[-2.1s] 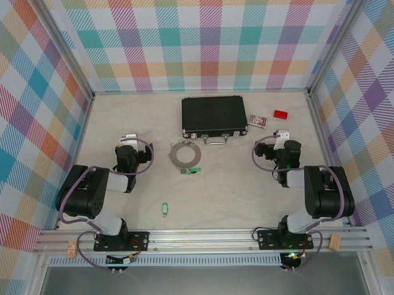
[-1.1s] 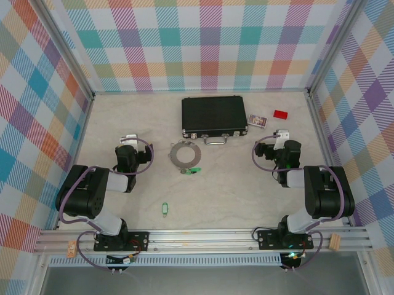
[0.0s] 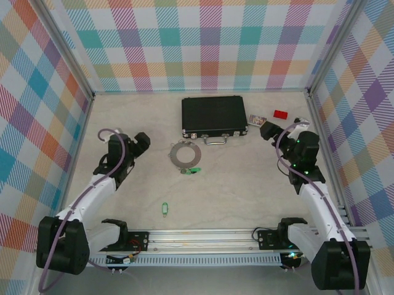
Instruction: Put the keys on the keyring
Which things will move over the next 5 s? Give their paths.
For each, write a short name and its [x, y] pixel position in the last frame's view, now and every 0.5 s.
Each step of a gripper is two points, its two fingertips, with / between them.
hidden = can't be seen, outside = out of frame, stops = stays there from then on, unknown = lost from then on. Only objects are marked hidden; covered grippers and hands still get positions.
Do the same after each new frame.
large flat metal keyring: [185, 154] [185, 154] [185, 154] [185, 154] [186, 154] [187, 154] [187, 154] [186, 154] [183, 154] [182, 156] [195, 157]
robot's left gripper: [129, 150]/[144, 137] [154, 165]/[163, 159] [163, 165]/[170, 161] [165, 161]/[170, 158] [166, 159]/[170, 157] [169, 157]/[171, 155] [170, 155]/[170, 155] [169, 154]/[169, 154] [171, 144]/[171, 144] [183, 142]/[183, 142] [192, 145]/[192, 145]
robot's right gripper: [264, 123]/[280, 130] [225, 142]/[240, 143] [221, 147]/[237, 148] [220, 148]/[236, 149] [219, 148]/[236, 149] [219, 148]/[236, 149] [219, 148]/[236, 149] [219, 148]/[235, 149] [219, 147]/[236, 148] stops

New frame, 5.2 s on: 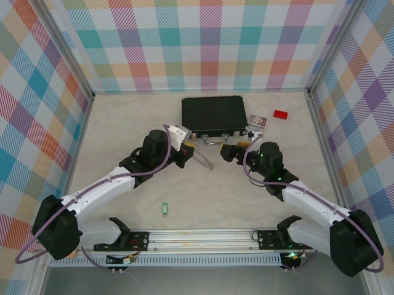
large flat metal keyring: [201, 157] [204, 152] [207, 149] [209, 152] [209, 153] [207, 153] [206, 157] [207, 163] [212, 164] stops
key with green tag: hidden hidden [220, 141] hidden [212, 141] [214, 142] [211, 147] [204, 155] hidden hidden [214, 151]
robot's left gripper: [194, 147]/[194, 147] [200, 142]/[200, 142] [207, 135]/[207, 135] [208, 136]/[208, 136] [208, 136]/[208, 136] [208, 136]/[208, 136] [206, 144]/[206, 144] [206, 148]/[206, 148] [208, 150]/[208, 150] [208, 149]/[208, 149] [204, 138]/[208, 145]
robot's right gripper: [222, 145]/[237, 144] [222, 146]/[230, 144] [211, 154]/[216, 150] [207, 160]/[212, 155] [215, 150]/[222, 145] [216, 138]/[221, 134] [217, 136]/[222, 132] [212, 148]/[214, 145] [210, 151]/[211, 149] [210, 151]/[210, 150] [212, 147]/[212, 147]

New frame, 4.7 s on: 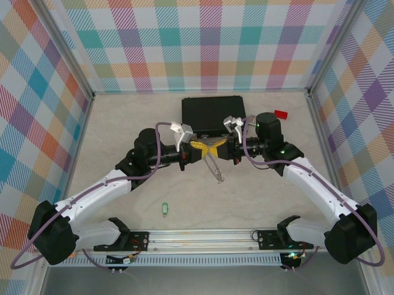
large flat metal keyring: [212, 164] [211, 160] [208, 155] [206, 149] [208, 149] [210, 148] [209, 150] [209, 151] [210, 152] [208, 153] [205, 153]
robot's left gripper: [208, 149]/[208, 149] [200, 135]/[204, 140] [204, 132]/[206, 135] [207, 130]/[209, 132] [210, 129]/[210, 129] [211, 129]/[211, 129] [212, 130]/[212, 130] [213, 130]/[213, 131] [214, 132]/[214, 132] [212, 139]/[212, 139] [207, 137]/[207, 137]
robot's right gripper: [210, 150]/[210, 150] [214, 144]/[214, 144] [216, 131]/[216, 131] [215, 130]/[215, 130] [214, 131]/[214, 131] [215, 130]/[215, 130] [215, 130]/[215, 130] [215, 131]/[215, 131] [215, 133]/[216, 132] [221, 139]/[224, 134] [218, 140]/[222, 135]

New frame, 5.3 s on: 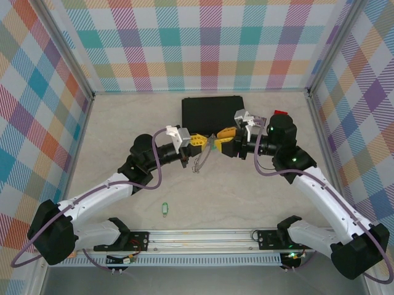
large flat metal keyring: [204, 154] [203, 160] [202, 163] [202, 164] [203, 164] [203, 165] [210, 153] [216, 142] [215, 148] [214, 151] [214, 152]
key with green tag: [213, 146] [214, 154] [215, 158] [215, 160] [221, 163] [215, 161] hidden hidden [233, 155] hidden hidden
robot's left gripper: [207, 140]/[207, 140] [207, 147]/[207, 147] [207, 151]/[207, 151] [207, 152]/[207, 152] [207, 153]/[207, 153] [202, 141]/[208, 155] [194, 137]/[202, 152] [203, 142]/[209, 153] [198, 135]/[206, 148] [208, 146]/[209, 150] [208, 144]/[211, 151]
robot's right gripper: [215, 142]/[218, 136] [212, 155]/[213, 149] [211, 151]/[212, 145] [209, 155]/[210, 150] [209, 154]/[209, 154] [210, 152]/[210, 152] [219, 142]/[219, 142] [225, 134]/[225, 134] [222, 137]/[222, 137] stops

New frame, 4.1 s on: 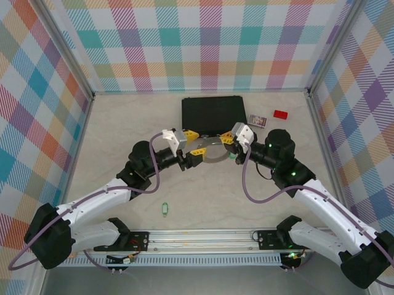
large flat metal keyring: [214, 150] [214, 151] [214, 152] [212, 152] [211, 151] [210, 151] [214, 150] [213, 150] [208, 147] [208, 144] [208, 143]
key with green tag: [233, 155] hidden hidden [230, 156] [230, 155] [229, 154] [218, 143] hidden hidden [207, 128] [206, 129]
robot's left gripper: [199, 136]/[207, 148] [208, 147]/[209, 149] [209, 145]/[211, 150] [208, 145]/[209, 146] [209, 145]/[209, 146] [210, 147]/[210, 148] [209, 145]/[211, 149] [214, 147]/[218, 157] [206, 139]/[212, 149] [190, 122]/[198, 129] [194, 120]/[197, 123]
robot's right gripper: [221, 138]/[222, 137] [221, 138]/[221, 138] [220, 139]/[220, 139] [221, 137]/[221, 137] [221, 135]/[221, 135] [222, 135]/[222, 135] [220, 134]/[220, 133] [221, 131]/[221, 131] [218, 133]/[218, 133] [215, 125]/[215, 125] [207, 125]/[207, 125]

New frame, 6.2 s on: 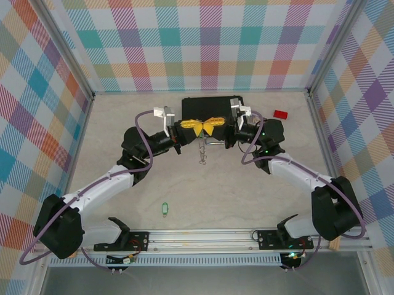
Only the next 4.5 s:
large flat metal keyring: [203, 144] [207, 148] [207, 156] [205, 162] [202, 164] [204, 165] [205, 165] [204, 158] stops
key with green tag: [201, 135] [196, 146] [198, 152] [202, 155] hidden [206, 157] [202, 157] [202, 149] stops
robot's left gripper: [202, 125]/[202, 125] [201, 127]/[201, 128] [202, 137]/[202, 137] [203, 147]/[203, 147] [204, 149]/[204, 149] [204, 148]/[204, 148] [203, 140]/[205, 147] [196, 133]/[199, 140] [198, 135]/[201, 142] [198, 135]/[201, 141]
robot's right gripper: [205, 125]/[205, 125] [205, 128]/[206, 124] [210, 138]/[212, 132] [207, 149]/[208, 143] [205, 154]/[206, 150] [206, 152]/[206, 150] [205, 151]/[205, 151] [204, 145]/[204, 145] stops

